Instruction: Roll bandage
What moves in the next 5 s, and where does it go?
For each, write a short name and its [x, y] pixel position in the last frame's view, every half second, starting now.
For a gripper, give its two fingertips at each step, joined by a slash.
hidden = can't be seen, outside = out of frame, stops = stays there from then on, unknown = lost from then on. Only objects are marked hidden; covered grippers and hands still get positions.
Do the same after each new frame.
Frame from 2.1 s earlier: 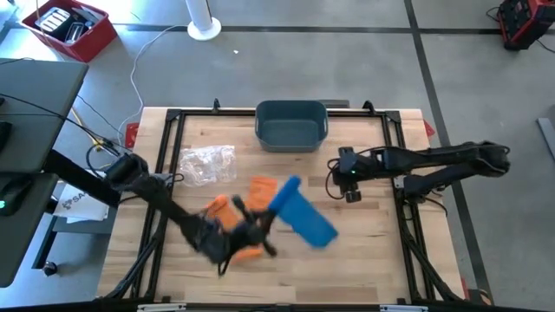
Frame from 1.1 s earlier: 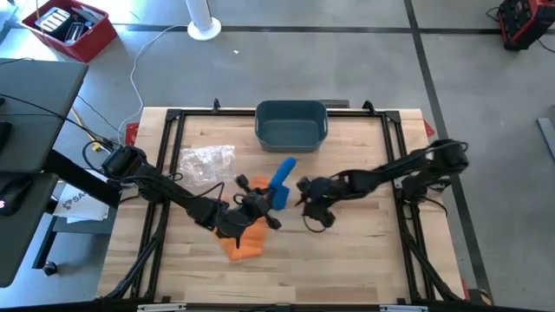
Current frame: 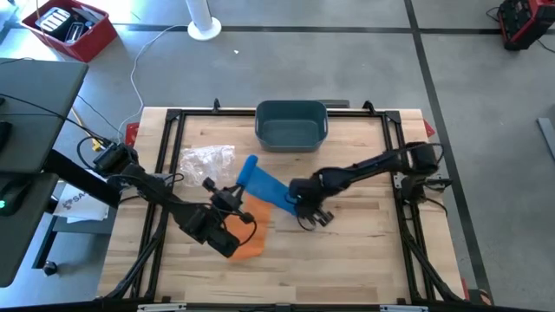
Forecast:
blue bandage: [267, 186] [274, 186] [284, 188] [288, 192] [291, 196] [295, 200] [299, 200] [304, 200] [308, 199] [306, 195] [304, 191]
robot's left gripper: [246, 180]/[246, 180] [243, 181]/[243, 181] [248, 194]/[248, 194] [243, 192]/[243, 192] [255, 195]/[255, 195] [254, 187]/[254, 187] [261, 193]/[261, 193] [269, 198]/[269, 198] [268, 194]/[268, 194] [272, 203]/[272, 203] [275, 209]/[275, 209]
robot's right gripper: [305, 214]/[305, 214] [316, 209]/[316, 209] [324, 197]/[324, 197] [342, 215]/[342, 215] [337, 224]/[337, 224] [340, 230]/[340, 230] [345, 230]/[345, 230] [355, 229]/[355, 229] [353, 219]/[353, 219] [345, 212]/[345, 212] [338, 166]/[338, 166]

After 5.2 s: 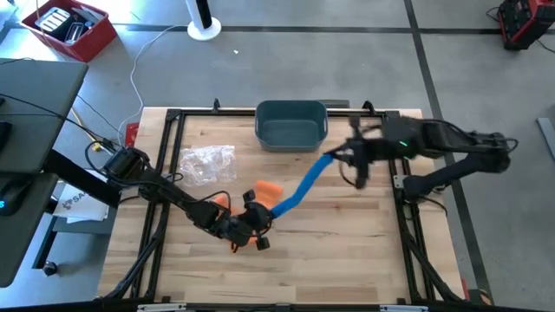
blue bandage: [303, 189] [295, 197] [290, 218] [289, 228] [292, 219] [298, 222] [302, 224] [303, 220] [304, 216] [306, 211] [297, 228]
robot's left gripper: [279, 215]/[279, 215] [282, 236]/[282, 236] [279, 258]/[279, 258] [277, 260]/[277, 260] [278, 256]/[278, 256] [280, 249]/[280, 249] [280, 248]/[280, 249] [280, 248]/[280, 248] [279, 247]/[279, 247] [282, 245]/[282, 245] [284, 249]/[284, 250]
robot's right gripper: [321, 155]/[321, 155] [294, 142]/[294, 142] [283, 178]/[283, 178] [283, 191]/[282, 189] [293, 173]/[288, 164] [319, 191]/[315, 185] [338, 191]/[339, 185] [334, 184]/[335, 178] [328, 178]/[331, 167] [325, 157]/[331, 144] [336, 169]/[336, 155]

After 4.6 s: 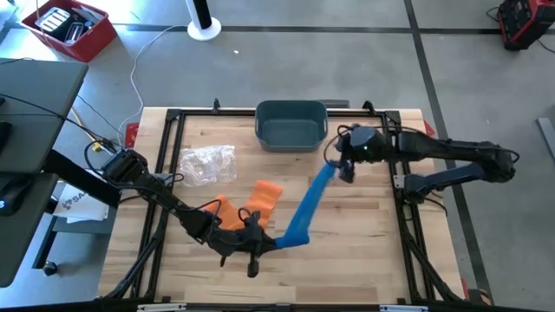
blue bandage: [306, 210] [295, 233] [288, 247] [291, 242] [299, 230] [300, 229] stops
robot's left gripper: [283, 247]/[283, 247] [284, 252]/[284, 252] [287, 248]/[287, 248] [287, 243]/[287, 243] [294, 234]/[294, 234] [294, 232]/[294, 232] [295, 230]/[295, 230] [295, 230]/[295, 230] [295, 229]/[295, 229] stops
robot's right gripper: [330, 163]/[333, 149] [336, 172]/[334, 159] [338, 180]/[333, 168] [346, 206]/[343, 191] [337, 232]/[333, 218] [334, 245]/[328, 228] [322, 239]/[318, 222] [326, 244]/[322, 227] [326, 242]/[322, 224] [322, 242]/[317, 224] [315, 225]/[315, 222]

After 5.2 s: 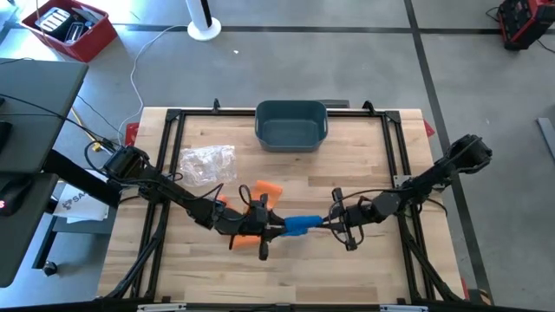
blue bandage: [301, 224] [311, 218] [330, 221] [335, 224] [335, 214] [334, 212] [332, 213] [328, 198] [325, 203] stops
robot's left gripper: [294, 223]/[294, 227] [276, 209]/[278, 215] [296, 231]/[294, 239] [322, 228]/[322, 237] [324, 218]/[326, 230] [328, 210]/[330, 222] [326, 209]/[329, 219] [323, 208]/[327, 217] [319, 211]/[322, 221] [312, 204]/[316, 213] [319, 202]/[321, 211]
robot's right gripper: [315, 225]/[314, 225] [322, 219]/[322, 219] [355, 223]/[355, 223] [359, 220]/[359, 219] [355, 213]/[355, 213] [355, 213]/[355, 213] [352, 211]/[352, 211] [347, 204]/[347, 204] stops

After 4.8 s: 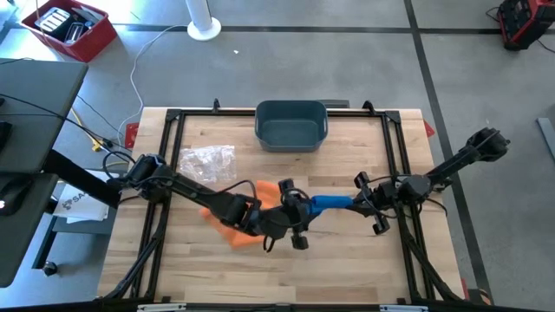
blue bandage: [326, 204] [326, 206] [326, 208] [325, 206] [322, 201] [320, 197] [311, 195] [302, 194] [294, 193] stops
robot's left gripper: [318, 201]/[321, 211] [327, 204]/[329, 214] [329, 210]/[329, 210] [310, 203]/[310, 203] [308, 208]/[308, 208] [318, 190]/[318, 191] [294, 179]/[294, 179] [293, 181]/[294, 181] [291, 181]/[291, 181] [285, 176]/[286, 177] [267, 167]/[267, 168]
robot's right gripper: [344, 207]/[344, 207] [344, 207]/[344, 207] [342, 213]/[342, 212] [335, 214]/[334, 205] [340, 221]/[338, 213] [340, 224]/[337, 216] [334, 224]/[331, 216] [310, 215]/[308, 207] [300, 222]/[298, 215] [307, 221]/[307, 221] [328, 235]/[328, 234]

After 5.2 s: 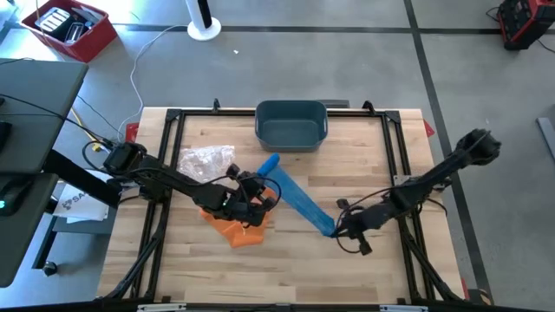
blue bandage: [294, 193] [297, 198] [307, 208] [307, 212] [305, 214] [307, 214] [312, 213] [318, 212] [318, 206] [317, 198] [317, 196]
robot's left gripper: [265, 170]/[266, 171] [267, 181]/[268, 182] [287, 199]/[287, 200] [295, 207]/[296, 208] [294, 207]/[296, 212] [294, 207]/[296, 219] [298, 198]/[301, 212] [303, 193]/[306, 207] [300, 195]/[303, 209] stops
robot's right gripper: [332, 238]/[332, 238] [338, 230]/[338, 230] [338, 230]/[338, 230] [335, 224]/[335, 224] [330, 225]/[330, 225] [329, 222]/[329, 222] [332, 233]/[332, 233] [335, 237]/[335, 237] [340, 219]/[340, 219] [339, 192]/[339, 192] [340, 187]/[340, 187]

